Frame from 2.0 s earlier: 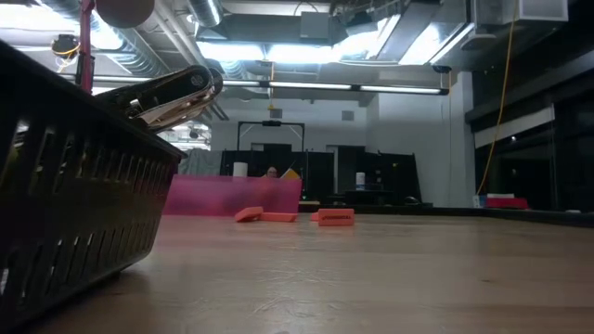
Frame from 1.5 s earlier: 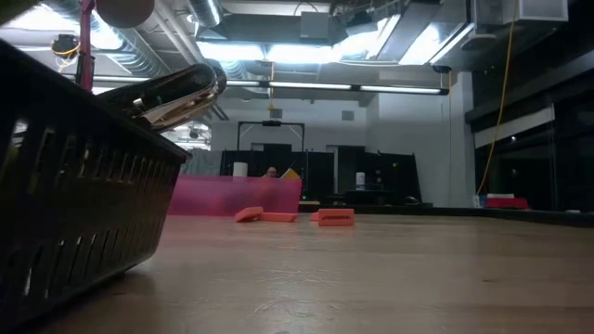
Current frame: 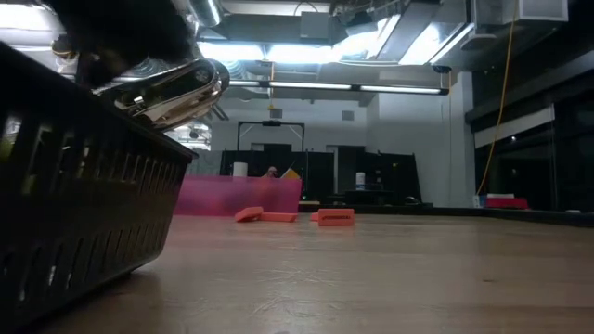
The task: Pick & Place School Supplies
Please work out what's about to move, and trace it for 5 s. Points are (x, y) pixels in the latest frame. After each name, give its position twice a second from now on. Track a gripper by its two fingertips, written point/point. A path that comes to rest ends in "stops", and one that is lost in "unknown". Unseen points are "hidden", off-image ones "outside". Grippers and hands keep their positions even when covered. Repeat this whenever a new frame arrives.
orange eraser with black lettering: (336, 217) (336, 217) (336, 217) (336, 217) (325, 199) (279, 128) hidden hidden hidden hidden hidden
robot's left gripper: (198, 58)/(198, 47) (304, 120)/(311, 106) (316, 189)/(323, 186) (336, 212)/(343, 212) (331, 216)/(332, 215) (225, 105)/(225, 102) outside outside outside outside (159, 150)/(159, 138)

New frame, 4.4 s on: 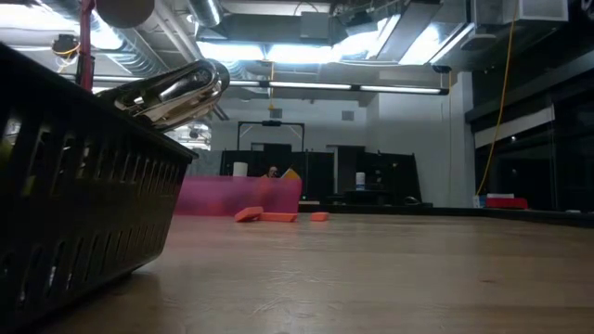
orange eraser: (249, 214) (249, 214) (249, 214) (241, 215) (233, 215) stops
robot's left gripper: outside (111, 138)/(100, 123) (226, 188)/(237, 183) (246, 225)/(258, 228) (248, 226)/(248, 226) (281, 183)/(278, 184) (275, 199)/(261, 207) (281, 204)/(268, 210) (283, 210)/(272, 215) (291, 221)/(284, 223) (286, 218)/(283, 218)

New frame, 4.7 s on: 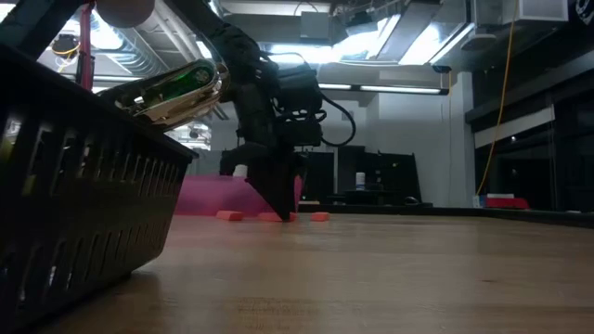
robot's left gripper: (286, 222)/(283, 223) (293, 206)/(290, 206) (246, 157)/(243, 154) (103, 82)/(97, 76) outside outside outside (266, 123)/(280, 106) (290, 138)/(299, 133) (322, 177)/(344, 176) (312, 180)/(337, 180)

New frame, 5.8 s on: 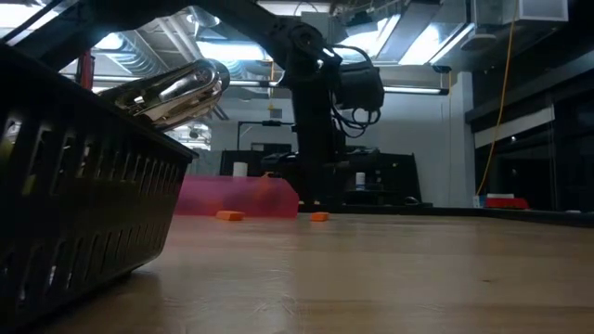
orange eraser: (319, 216) (321, 217) (322, 217) (304, 212) (257, 200) (210, 187) hidden hidden hidden hidden hidden
robot's left gripper: (313, 210)/(336, 211) (314, 210)/(332, 211) (312, 223)/(332, 224) (318, 221)/(325, 221) (279, 191)/(286, 193) (212, 184)/(220, 184) (153, 185)/(160, 186) outside outside outside (150, 150)/(179, 142)

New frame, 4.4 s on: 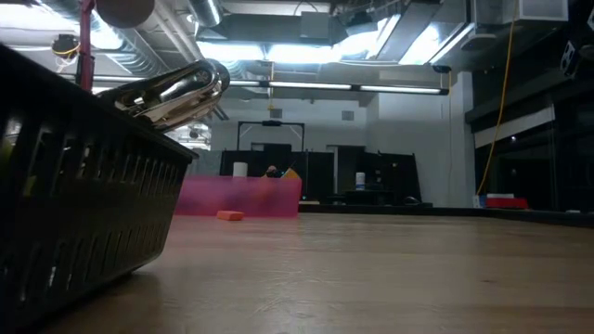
orange eraser: (230, 215) (230, 215) (230, 215) (232, 215) (234, 215) (234, 215) (233, 215) (233, 215) (233, 215) (224, 212) (206, 191)
robot's left gripper: outside (72, 138)/(87, 124) (217, 166)/(242, 160) (218, 214)/(246, 209) (221, 224)/(240, 220) (212, 196)/(215, 196) (217, 170)/(224, 169) (219, 205)/(239, 203) (229, 212)/(244, 210) (219, 219)/(234, 218) (219, 217)/(222, 217)

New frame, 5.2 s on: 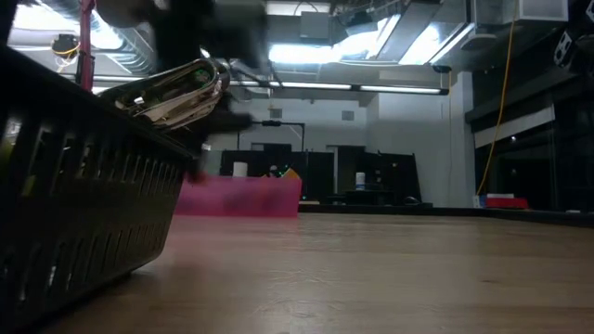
robot's left gripper: (189, 183)/(193, 184) outside outside outside (227, 12)/outside (177, 32)/(167, 18) (145, 75)/(133, 64) (156, 92)/(148, 83) stops

